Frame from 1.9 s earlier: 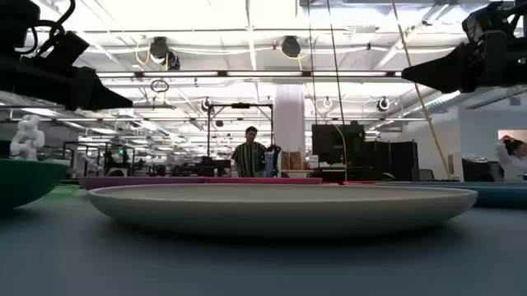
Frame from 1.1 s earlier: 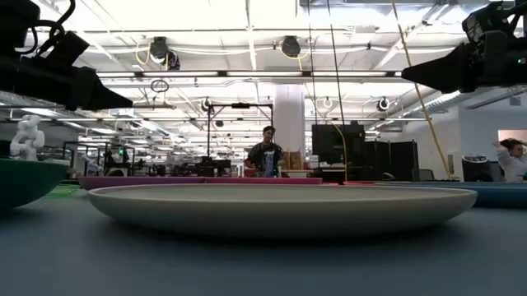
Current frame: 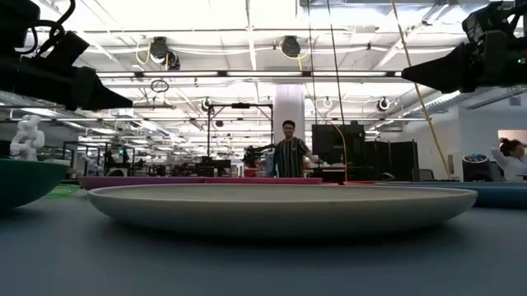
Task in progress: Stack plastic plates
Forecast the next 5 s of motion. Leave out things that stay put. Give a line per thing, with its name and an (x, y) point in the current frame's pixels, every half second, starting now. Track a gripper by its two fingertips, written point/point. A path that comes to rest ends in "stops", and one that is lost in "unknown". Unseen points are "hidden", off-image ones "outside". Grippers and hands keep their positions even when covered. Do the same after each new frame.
robot's left gripper: (129, 103)/(131, 103) (129, 103)/(131, 103) (129, 103)/(131, 103) (130, 95)/(132, 94) (132, 87)/(134, 87) (131, 35)/(132, 33) (123, 30)/(124, 28) stops
robot's right gripper: (407, 76)/(405, 78) (407, 76)/(405, 78) (407, 75)/(405, 78) (404, 59)/(403, 68) (378, 45)/(377, 54) (314, 17)/(315, 26) (256, 26)/(261, 34) (213, 35)/(216, 42) (207, 59)/(211, 66) (319, 159)/(327, 162) (327, 175)/(334, 176)

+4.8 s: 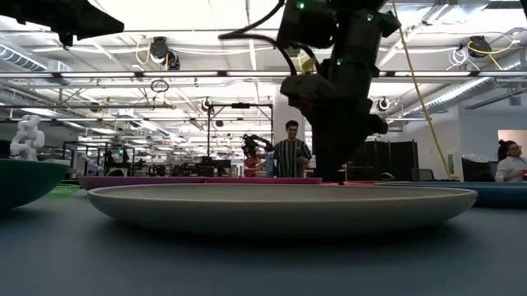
gray plastic plate: (282, 210) (266, 210) (250, 210) (273, 173) (334, 120) (432, 112) (461, 146) (473, 185) (473, 185) (476, 186) (459, 187)
blue plastic plate: (473, 195) (473, 195) (473, 195) (473, 195) (473, 195) (473, 195) (473, 195) (473, 195) (473, 195) (473, 195) (454, 195)
robot's left gripper: (123, 28)/(124, 26) (123, 32)/(124, 29) (123, 31)/(124, 29) (122, 15)/(123, 12) (122, 6)/(123, 3) stops
robot's right gripper: (324, 166)/(332, 168) (325, 191)/(332, 192) (320, 194)/(325, 195) (318, 170)/(318, 170) (355, 85)/(355, 85) (449, 79)/(449, 79) (487, 110)/(489, 110) (463, 114)/(468, 114) (395, 125)/(400, 126) (424, 178)/(426, 177) (421, 192)/(421, 192)

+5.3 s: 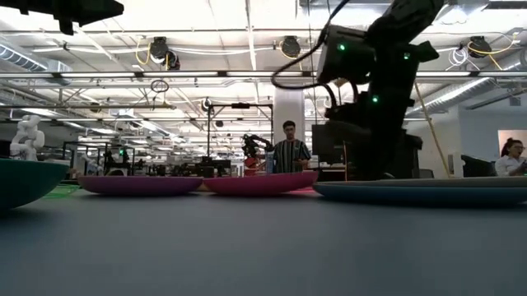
dark green plastic plate: (16, 183) (16, 183) (16, 183) (16, 183) (16, 183) (16, 183) (15, 183) (12, 183) (10, 183) (41, 164) (107, 139)
robot's left gripper: (122, 10)/(123, 7) (131, 42)/(132, 38) (147, 69)/(144, 63) (78, 130)/(70, 126) (56, 158)/(45, 157) (73, 164)/(32, 163) (77, 167)/(34, 166) (68, 183)/(19, 182) (54, 183)/(38, 183) (98, 134)/(97, 134) (164, 73)/(164, 73)
robot's right gripper: (364, 189)/(364, 189) (370, 151)/(370, 150) (324, 98)/(324, 98) (329, 75)/(329, 75) (329, 75)/(329, 75) (329, 75)/(329, 75) (329, 75)/(329, 75) (328, 79)/(328, 79) (328, 78)/(328, 79) (328, 78)/(328, 78) (321, 72)/(321, 72)

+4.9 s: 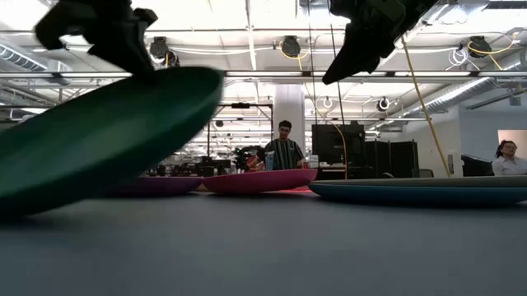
dark green plastic plate: (91, 144) (173, 118) (221, 86) (236, 84) (240, 83) (242, 90) (250, 88) (264, 92) (319, 102) (373, 113) (392, 155)
robot's left gripper: (159, 81)/(159, 81) (175, 61)/(175, 61) (196, 50)/(196, 50) (199, 55)/(199, 55) (204, 49)/(204, 49) (202, 60)/(203, 60) (208, 55)/(208, 55) (212, 50)/(216, 49) (215, 34)/(221, 37) (210, 42)/(217, 47) (201, 58)/(206, 62)
robot's right gripper: (326, 76)/(326, 77) (312, 61)/(312, 61) (313, 51)/(313, 51) (311, 26)/(312, 27) (306, 36)/(315, 41) (306, 26)/(314, 32) (304, 48)/(313, 53) (308, 57)/(309, 58) (325, 73)/(325, 73) (388, 97)/(388, 97) (407, 133)/(407, 133)

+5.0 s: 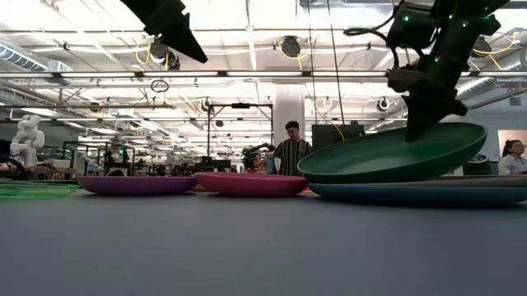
dark green plastic plate: (392, 155) (402, 161) (408, 169) (413, 173) stops
pink plastic plate: (251, 184) (250, 185) (251, 186) (251, 187) (251, 187) (250, 185) (244, 162) (238, 146) (236, 146) (237, 146) (246, 143)
robot's left gripper: (201, 58)/(206, 62) (200, 63)/(203, 65) (191, 79)/(183, 78) (210, 97)/(204, 96) (228, 156)/(222, 166) (227, 189)/(223, 198) (226, 169)/(226, 169) (223, 126)/(222, 126) (216, 133)/(215, 133) (218, 131)/(217, 131) (224, 126)/(221, 126)
robot's right gripper: (407, 133)/(407, 133) (406, 134)/(409, 135) (379, 120)/(384, 123) (336, 63)/(339, 67) (336, 50)/(337, 55) (336, 51)/(338, 56) (336, 54)/(337, 59) (301, 64)/(301, 68) (270, 90)/(269, 94) (263, 120)/(262, 120) (265, 122)/(265, 122)

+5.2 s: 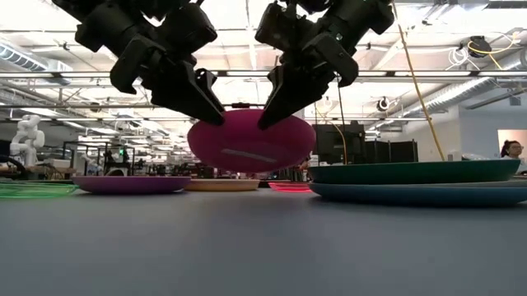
dark green plastic plate: (414, 173) (414, 173) (451, 153) (453, 157) (452, 157) (438, 166) stops
pink plastic plate: (251, 141) (321, 144) (365, 152) (355, 154) (380, 157) hidden hidden hidden hidden hidden hidden
purple plastic plate: (132, 185) (132, 185) (132, 185) (132, 185) (132, 185) (132, 185) (132, 185) (132, 185) (137, 184) (161, 171) (194, 150)
light orange plastic plate: (220, 185) (220, 185) (220, 185) (220, 185) (220, 185) (220, 185) (220, 185) (220, 185) (225, 185) (239, 185) (258, 185)
translucent red plate: (300, 187) (300, 187) (300, 187) (300, 187) (300, 187) (300, 187) (300, 187) (300, 187) (300, 187) (311, 187) (331, 187)
robot's left gripper: (230, 120)/(222, 120) (244, 94)/(236, 97) (241, 96)/(235, 98) (232, 105)/(225, 108) (231, 106)/(225, 108) (231, 106)/(225, 108) (190, 134)/(178, 139) (151, 171)/(141, 180) (149, 182)/(146, 187) (152, 181)/(151, 182) (173, 143)/(172, 144)
robot's right gripper: (265, 122)/(264, 122) (318, 135)/(318, 135) (355, 143)/(355, 143) (369, 144)/(370, 145) (399, 145)/(399, 144) (437, 142)/(437, 142) (421, 135)/(420, 133) (365, 82)/(366, 81) (352, 69)/(354, 68) (350, 67)/(351, 67) (319, 54)/(320, 55)

